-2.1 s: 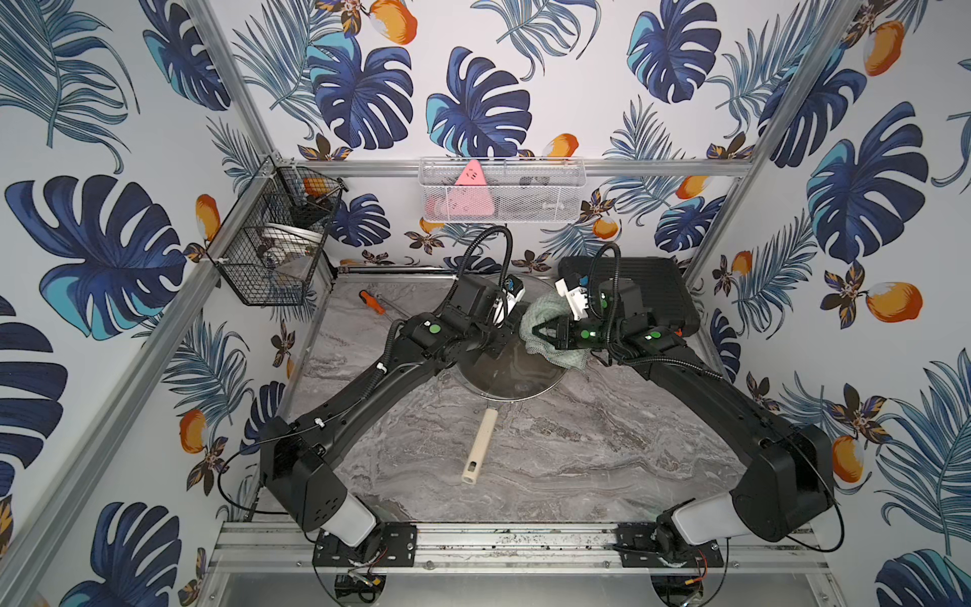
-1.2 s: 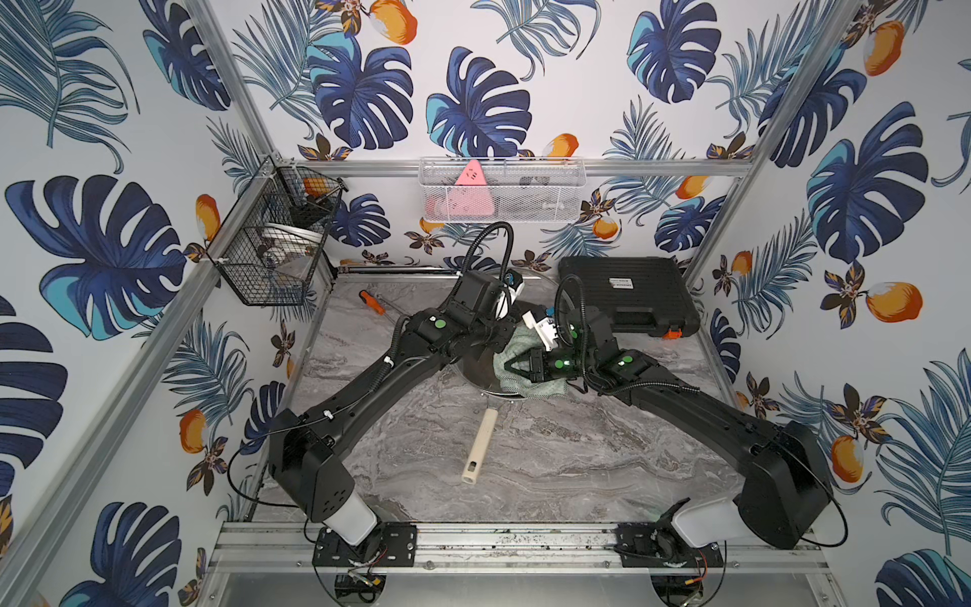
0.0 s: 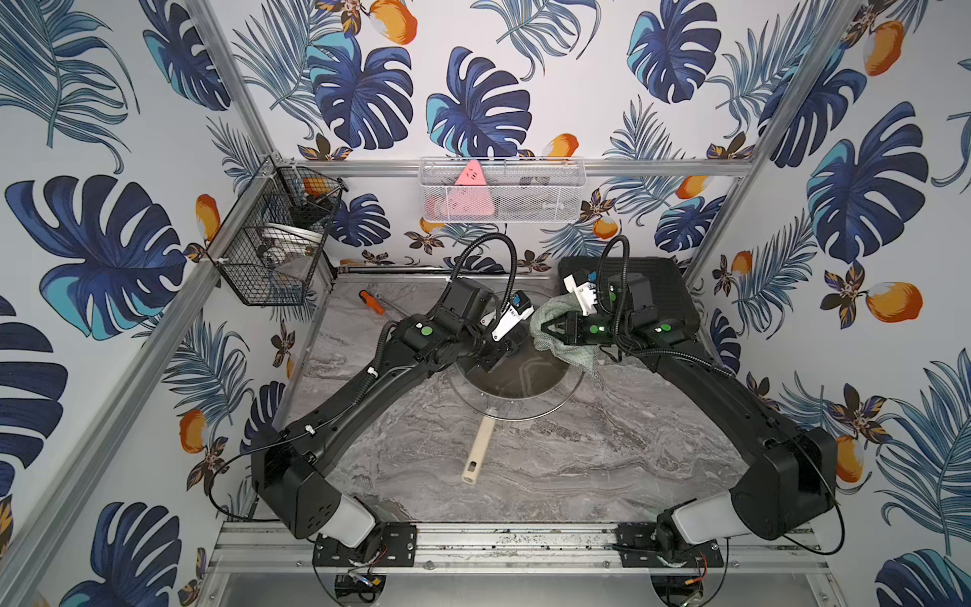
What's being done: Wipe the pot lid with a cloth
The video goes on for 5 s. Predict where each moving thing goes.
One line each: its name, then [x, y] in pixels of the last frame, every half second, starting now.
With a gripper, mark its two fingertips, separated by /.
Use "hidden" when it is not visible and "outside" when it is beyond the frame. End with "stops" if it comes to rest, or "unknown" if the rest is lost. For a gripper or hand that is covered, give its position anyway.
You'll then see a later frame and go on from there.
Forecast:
glass pot lid: [516, 358] [521, 362] [526, 366] [531, 365] [533, 364] [535, 365] [532, 367] stops
robot's right gripper: [543, 327]/[544, 327] [535, 318]/[535, 318] [523, 311]/[523, 311] [505, 306]/[505, 306] [496, 311]/[497, 311] [489, 318]/[489, 318] [513, 309]/[513, 308] [526, 310]/[526, 310] [506, 313]/[506, 313] [488, 320]/[488, 320] [485, 322]/[485, 322]

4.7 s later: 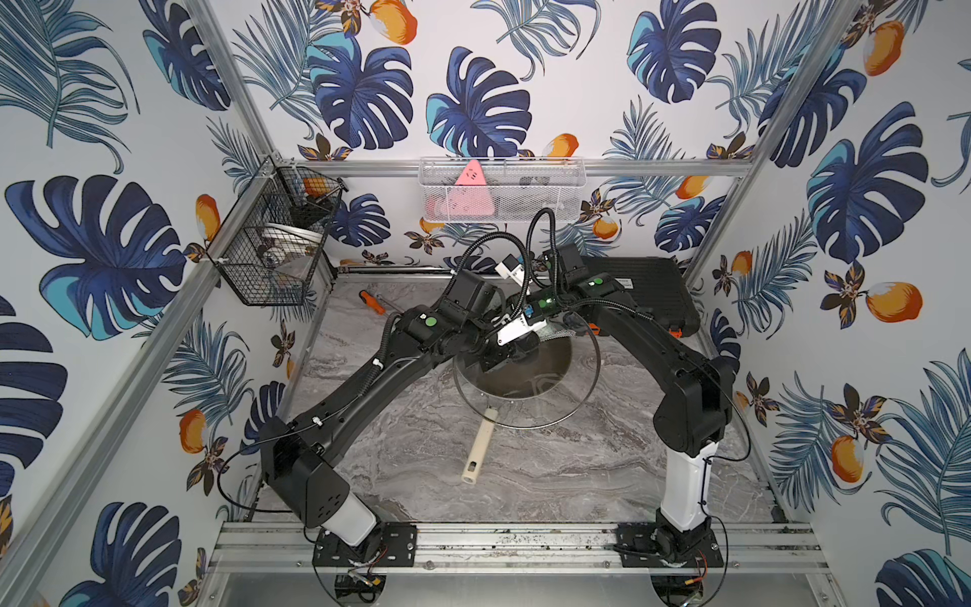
glass pot lid: [526, 363] [526, 364] [526, 364] [521, 354] [511, 341] [511, 331] [517, 332] [519, 338] [516, 343] stops
light green cloth: [549, 316] [550, 316] [554, 316] [555, 317] [552, 319] [567, 329] [603, 359] [624, 402] [631, 421] [624, 427] [607, 408]
robot's left gripper: [519, 341]/[523, 353] [517, 342]/[522, 355] [517, 340]/[522, 352] [510, 333]/[516, 345] [502, 320]/[509, 331] [501, 307]/[510, 317] [505, 312]/[515, 319] [510, 320]/[519, 327] [511, 326]/[520, 333] stops
robot's right gripper: [486, 321]/[487, 321] [487, 322]/[487, 321] [508, 312]/[509, 312] [524, 313]/[525, 313] [535, 326]/[536, 326] [561, 337]/[562, 337] [599, 348]/[600, 348] [616, 386]/[617, 386] [620, 395]/[621, 395] [609, 399]/[631, 406] [609, 385]/[645, 397]

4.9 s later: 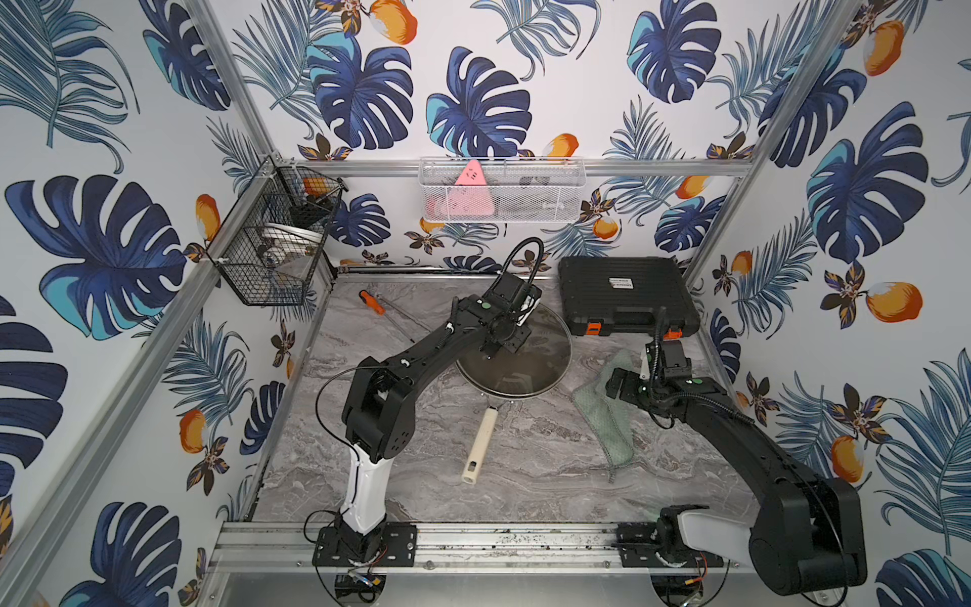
robot's left gripper: [510, 329]/[519, 336] [510, 330]/[519, 337] [509, 333]/[518, 339] [509, 333]/[518, 339] [507, 332]/[517, 339] [503, 328]/[518, 338] [503, 320]/[521, 331] [468, 314]/[487, 321] [440, 365]/[441, 366] [469, 416]/[469, 416] [485, 444]/[485, 444]

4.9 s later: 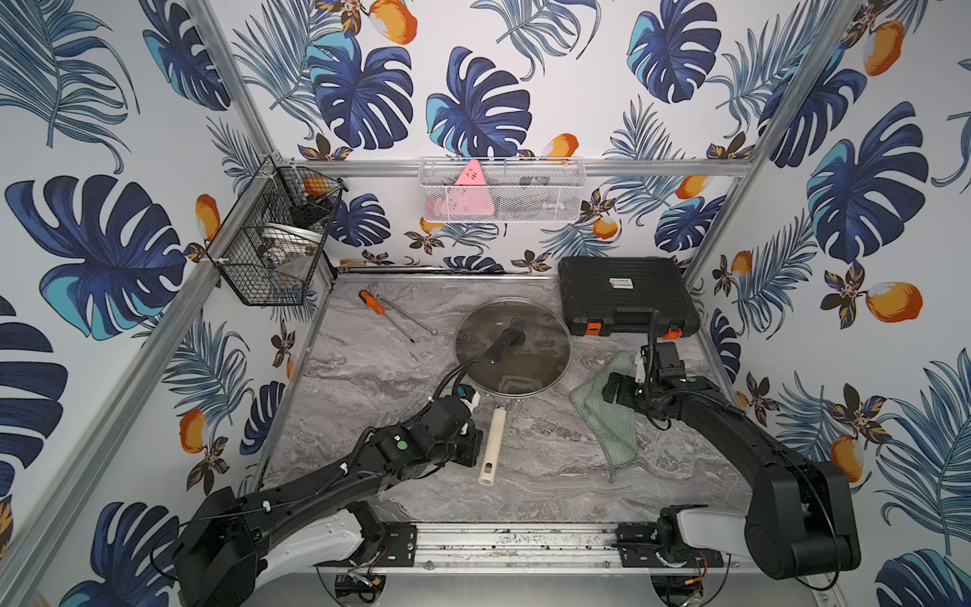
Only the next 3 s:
robot's left gripper: [480, 440]/[480, 440] [494, 443]/[495, 443] [491, 432]/[492, 432] [429, 380]/[468, 386] [395, 370]/[431, 368] [384, 355]/[421, 356] [390, 373]/[424, 376]
robot's right gripper: [604, 392]/[640, 403] [604, 392]/[640, 403] [604, 393]/[640, 403] [604, 388]/[639, 397] [609, 375]/[646, 378] [613, 374]/[649, 378] [621, 373]/[657, 378]

